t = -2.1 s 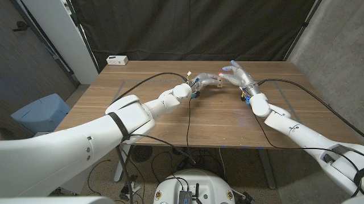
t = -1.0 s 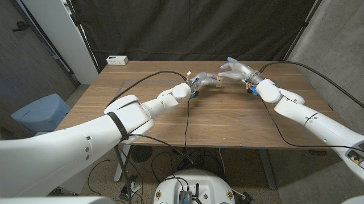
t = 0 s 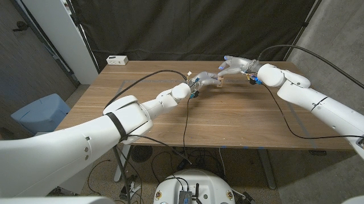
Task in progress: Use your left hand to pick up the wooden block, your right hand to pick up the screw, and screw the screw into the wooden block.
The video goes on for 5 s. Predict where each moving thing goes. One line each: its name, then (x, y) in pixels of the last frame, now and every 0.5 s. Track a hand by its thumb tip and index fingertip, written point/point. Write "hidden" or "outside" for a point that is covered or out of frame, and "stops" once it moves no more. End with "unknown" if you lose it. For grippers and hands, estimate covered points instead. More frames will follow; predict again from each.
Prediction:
right robot hand: (219, 74)/(220, 68) (220, 75)/(220, 69) (221, 75)/(221, 70) (222, 76)/(222, 71) (222, 77)/(222, 72) stops

